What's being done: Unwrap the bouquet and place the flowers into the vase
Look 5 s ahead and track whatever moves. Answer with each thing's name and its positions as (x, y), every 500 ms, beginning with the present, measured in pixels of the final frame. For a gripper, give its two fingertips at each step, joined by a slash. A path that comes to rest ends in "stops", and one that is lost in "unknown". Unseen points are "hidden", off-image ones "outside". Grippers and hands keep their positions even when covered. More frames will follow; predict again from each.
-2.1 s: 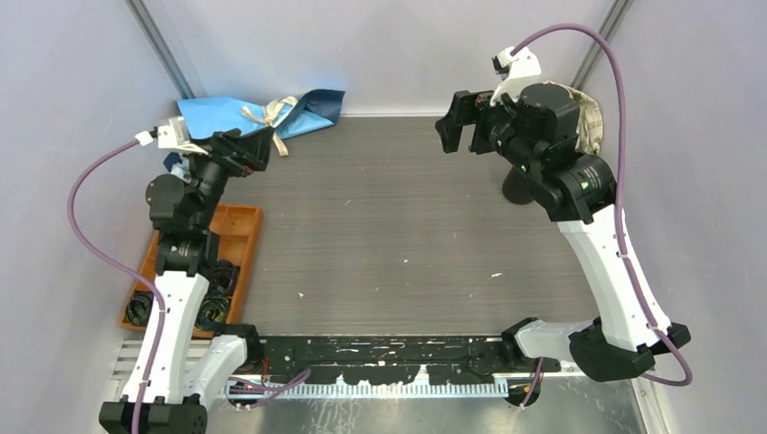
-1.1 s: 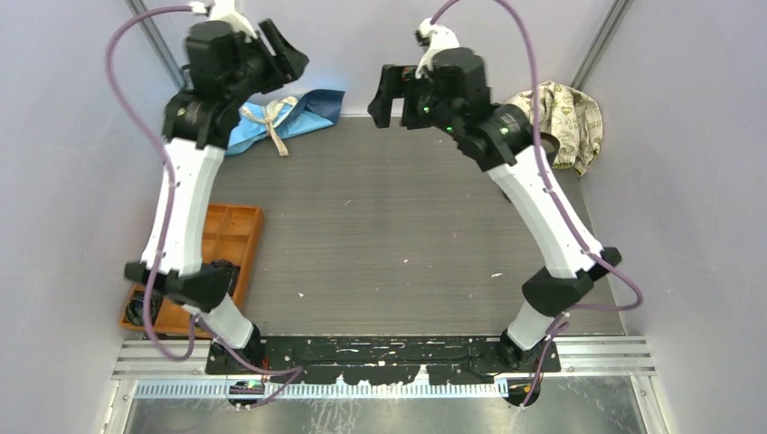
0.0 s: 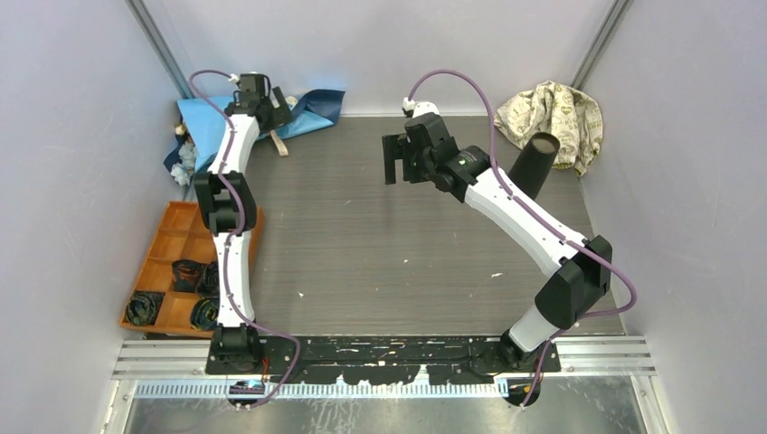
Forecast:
bouquet in blue wrapping paper: (240, 129) (239, 130) (245, 134) (284, 148) (336, 188) (336, 196) (343, 215) stops
beige ribbon: (272, 121) (276, 123) (291, 125) (331, 151) (368, 210) (371, 218) (366, 239) (363, 237) (367, 236) (357, 241) (356, 242)
robot's left gripper: (264, 132)/(291, 120) (277, 135)/(301, 121) (294, 135)/(294, 135) (346, 160)/(347, 160) (339, 241)/(341, 241) (352, 234)/(368, 235) (307, 236)/(324, 232) (300, 228)/(314, 222) (329, 227)/(336, 225) stops
robot's right gripper: (388, 173)/(424, 167) (387, 180)/(421, 174) (386, 182)/(421, 177) (390, 185)/(425, 182) (423, 169)/(462, 170) (472, 155)/(512, 165) (399, 181)/(432, 178) (369, 261)/(392, 253) (380, 292)/(404, 283) (392, 235)/(422, 232) (375, 223)/(400, 225)

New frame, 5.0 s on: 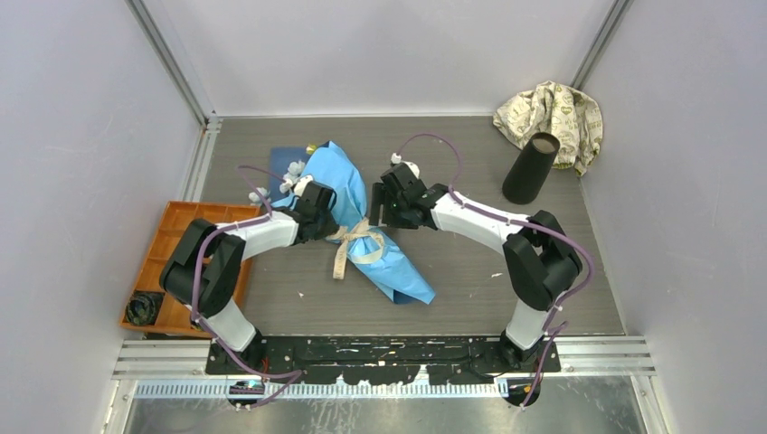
bouquet in blue wrapping paper: (346, 216) (346, 216) (346, 216) (351, 214) (364, 210) (384, 213) (407, 218) (404, 214) (391, 206) (387, 204) (382, 203)
beige ribbon: (356, 242) (356, 242) (356, 241) (368, 231) (397, 212) (414, 214) (438, 227) (424, 222) (413, 217) stops
robot's left gripper: (328, 231)/(333, 228) (328, 231)/(333, 228) (328, 231)/(333, 228) (328, 231)/(333, 228) (339, 228)/(345, 225) (330, 236)/(335, 234) (361, 225)/(366, 223) (388, 226)/(392, 225) (365, 216)/(368, 215) stops
robot's right gripper: (371, 223)/(396, 225) (360, 227)/(369, 230) (373, 211)/(375, 212) (391, 208)/(391, 208) (441, 189)/(441, 189) (451, 185)/(451, 185) (432, 200)/(455, 201) (447, 229)/(465, 229) (437, 222)/(452, 223) (419, 212)/(434, 212) (413, 211)/(426, 211)

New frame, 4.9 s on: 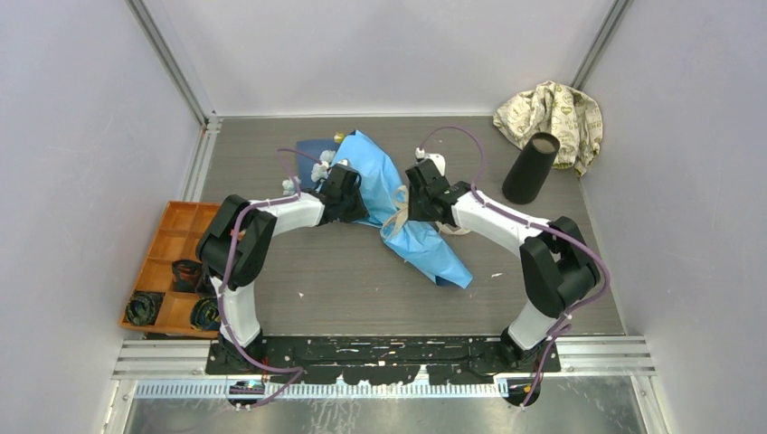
bouquet in blue wrapping paper: (382, 203) (382, 203) (382, 203) (380, 203) (378, 201) (378, 201) (376, 200) (374, 200) (374, 202) (373, 204) (365, 204)
beige ribbon: (411, 216) (415, 217) (417, 214) (419, 209) (414, 210) (413, 207) (421, 203) (429, 210) (433, 222) (440, 235) (442, 247)
robot's left gripper: (363, 216)/(367, 215) (362, 216)/(365, 215) (361, 216)/(365, 215) (361, 216)/(364, 215) (360, 216)/(363, 215) (359, 216)/(363, 215) (358, 216)/(362, 215) (358, 216)/(361, 215) (358, 215)/(361, 214) (356, 221)/(359, 220) (378, 224)/(381, 223)
robot's right gripper: (414, 213)/(426, 213) (410, 206)/(423, 206) (413, 206)/(417, 206) (415, 203)/(428, 204) (402, 204)/(414, 205) (406, 203)/(406, 203) (429, 182)/(429, 182) (464, 163)/(464, 163) (493, 169)/(495, 169) (458, 200)/(469, 201) (434, 231)/(443, 233)

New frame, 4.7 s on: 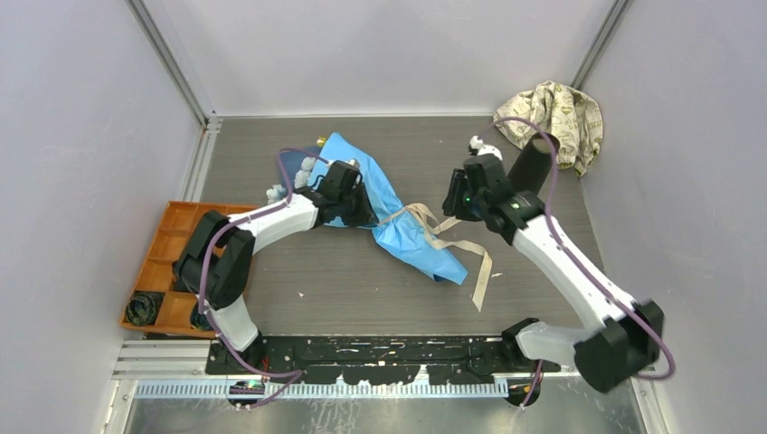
bouquet in blue wrapping paper: (372, 204) (360, 204) (348, 208) (342, 211) stops
beige ribbon: (446, 241) (438, 252) (420, 258) (408, 259) (403, 257) stops
robot's left gripper: (373, 221)/(377, 219) (373, 230)/(376, 229) (356, 227)/(360, 225) (359, 261)/(363, 259) (346, 260)/(350, 259) stops
robot's right gripper: (445, 207)/(457, 209) (415, 242)/(424, 243) (380, 259)/(389, 258) (375, 257)/(388, 255) (389, 230)/(411, 230) (389, 223)/(405, 232) (378, 226)/(390, 234) (387, 235)/(398, 244) (391, 241)/(401, 250) (391, 235)/(399, 245) (388, 243)/(390, 245)

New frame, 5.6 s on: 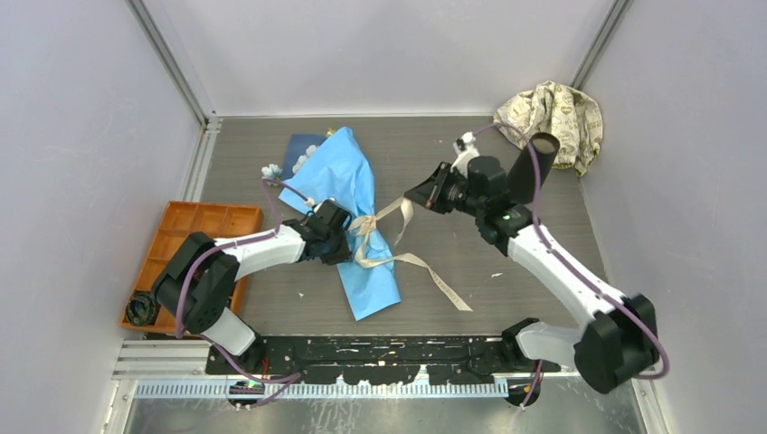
bouquet in blue wrapping paper: (340, 213) (341, 212) (343, 212) (345, 213) (345, 213) (346, 211) (346, 207) (344, 203) (340, 214) (339, 217) (353, 205)
beige ribbon: (398, 245) (411, 234) (426, 237) (427, 249) (425, 260) stops
robot's left gripper: (347, 259)/(350, 258) (349, 258)/(352, 257) (351, 255)/(354, 254) (350, 224)/(357, 225) (358, 222)/(367, 226) (370, 223)/(374, 225) (363, 203)/(364, 203) (356, 205)/(356, 205) (353, 220)/(354, 221) (353, 220)/(353, 220) (340, 216)/(341, 216)
robot's right gripper: (406, 195)/(406, 195) (449, 173)/(449, 173) (492, 167)/(494, 167) (471, 177)/(496, 183) (454, 187)/(477, 192) (447, 192)/(468, 196) (416, 208)/(432, 213) (396, 199)/(412, 204) (368, 217)/(383, 219) (361, 229)/(362, 229) (368, 215)/(368, 215)

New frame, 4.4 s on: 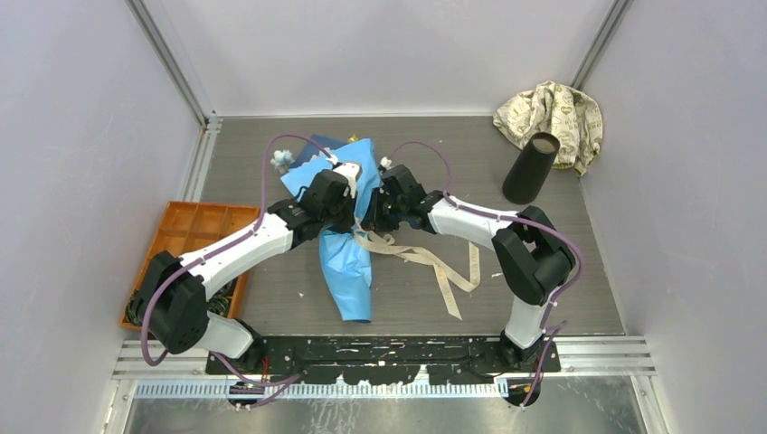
bouquet in blue wrapping paper: (337, 218) (351, 206) (362, 201) (370, 201) (375, 201) (374, 201) (373, 201) (373, 201) (370, 199) (369, 197) (376, 194)
beige ribbon: (425, 261) (423, 257) (426, 256) (432, 256) (436, 257) (436, 257) (436, 257) (436, 257) (434, 256) (427, 251) (388, 221)
robot's left gripper: (353, 220)/(354, 221) (341, 217)/(342, 217) (305, 206)/(306, 206) (358, 217)/(370, 220) (370, 215)/(383, 221) (371, 208)/(383, 214) (374, 213)/(386, 220) (379, 217)/(384, 220) (375, 210)/(376, 211) (355, 203)/(356, 203) (281, 172)/(282, 172)
robot's right gripper: (361, 228)/(363, 228) (367, 218)/(367, 218) (401, 210)/(401, 210) (398, 212)/(398, 212) (396, 213)/(396, 213) (395, 214)/(395, 214) (394, 214)/(394, 214) (393, 213)/(393, 213) (385, 215)/(394, 217) (391, 214)/(391, 214) (398, 212)/(398, 212)

